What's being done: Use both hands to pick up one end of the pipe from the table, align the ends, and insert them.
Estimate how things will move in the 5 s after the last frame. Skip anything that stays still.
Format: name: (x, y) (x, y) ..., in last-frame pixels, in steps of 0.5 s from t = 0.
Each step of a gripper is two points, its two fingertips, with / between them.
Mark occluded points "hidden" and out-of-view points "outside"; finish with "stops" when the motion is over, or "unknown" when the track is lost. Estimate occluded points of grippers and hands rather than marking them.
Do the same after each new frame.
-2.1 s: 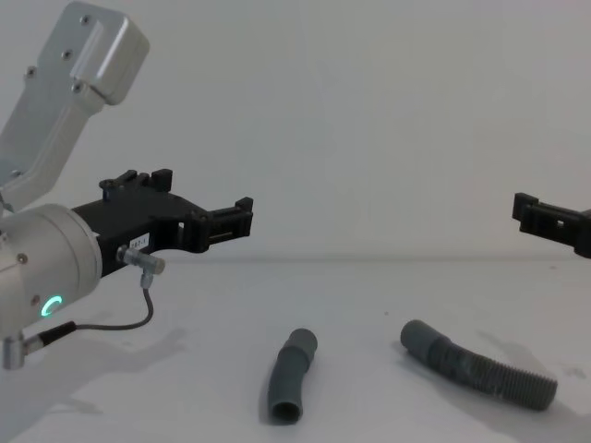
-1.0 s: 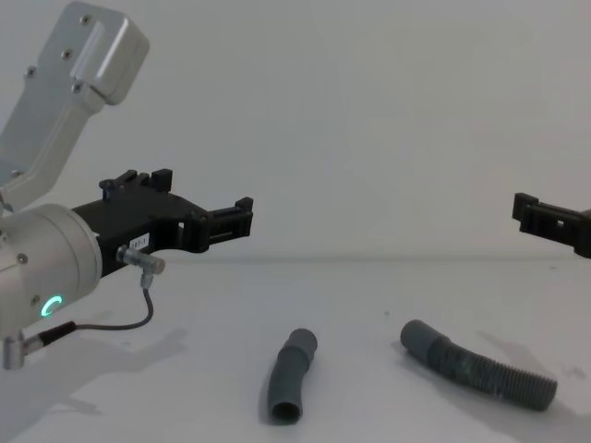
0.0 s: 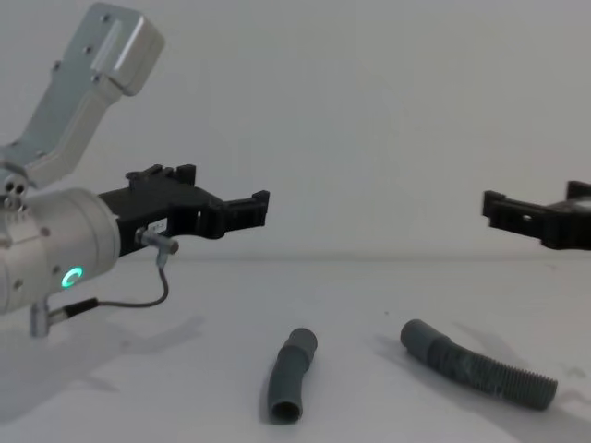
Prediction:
robot's left gripper: (193, 170)/(263, 197) (219, 172)/(285, 191) (209, 197)/(282, 211) (199, 249)/(278, 261) (230, 283)/(309, 294) (228, 316)/(308, 327) (232, 333)/(311, 346) (264, 345)/(342, 361) (258, 346)/(334, 365) (254, 348)/(329, 369) (253, 354)/(329, 377)
robot's right gripper: (488, 202)/(567, 189) (444, 201)/(514, 187) (438, 213)/(507, 204) (429, 240)/(499, 232) (412, 266)/(480, 257) (401, 282)/(467, 274) (398, 301)/(464, 292) (406, 326)/(471, 315) (405, 343)/(469, 328) (406, 355)/(469, 336) (408, 360)/(471, 338)

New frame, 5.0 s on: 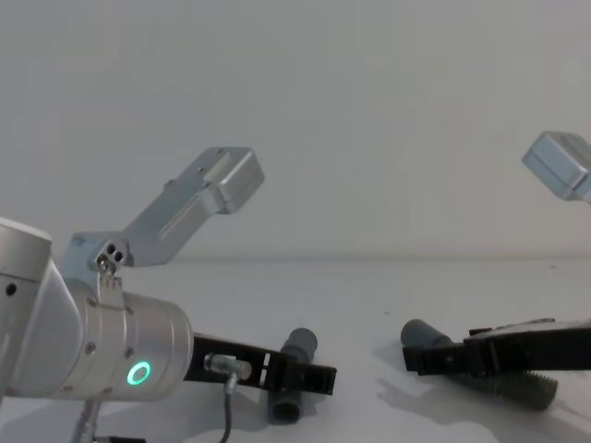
gray corrugated hose with socket: (476, 368) (476, 368) (466, 373) (463, 373) (467, 372) (467, 372) (467, 372) (467, 372) (466, 372) (461, 374) (464, 363)
robot's left gripper: (253, 354)/(329, 377) (252, 359)/(325, 381) (261, 363)/(313, 379) (265, 365)/(309, 379) (268, 367)/(306, 379) (271, 368)/(301, 377) stops
robot's right gripper: (408, 360)/(471, 338) (410, 361)/(466, 341) (426, 355)/(451, 346) (433, 353)/(448, 348) (427, 355)/(451, 347) (412, 360)/(464, 342) (406, 365)/(468, 343) (406, 372)/(466, 348) (413, 368)/(457, 349) (429, 360)/(445, 353) (430, 356)/(446, 349)

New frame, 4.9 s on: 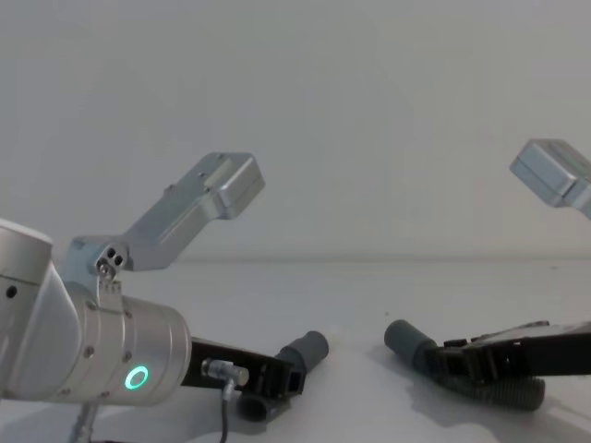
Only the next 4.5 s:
gray hose with white connector: (284, 372) (299, 334) (313, 296) (322, 267) (327, 246) (326, 236) (323, 235) stops
gray corrugated hose with socket: (460, 373) (479, 321) (499, 269) (515, 252) (529, 240) (539, 236) (532, 241) (522, 249) (512, 256) (502, 258)
robot's left gripper: (273, 368)/(298, 376) (284, 340)/(308, 351) (301, 291)/(322, 307) (315, 255)/(331, 278) (324, 231)/(332, 259) (328, 218)/(328, 250) (326, 218)/(321, 250) stops
robot's right gripper: (430, 359)/(445, 353) (439, 319)/(454, 311) (467, 267)/(480, 255) (492, 246)/(500, 229) (518, 248)/(521, 226) (531, 246)/(529, 222) (524, 255)/(521, 230) (513, 265)/(510, 239) (500, 266)/(497, 242) (488, 271)/(485, 246)

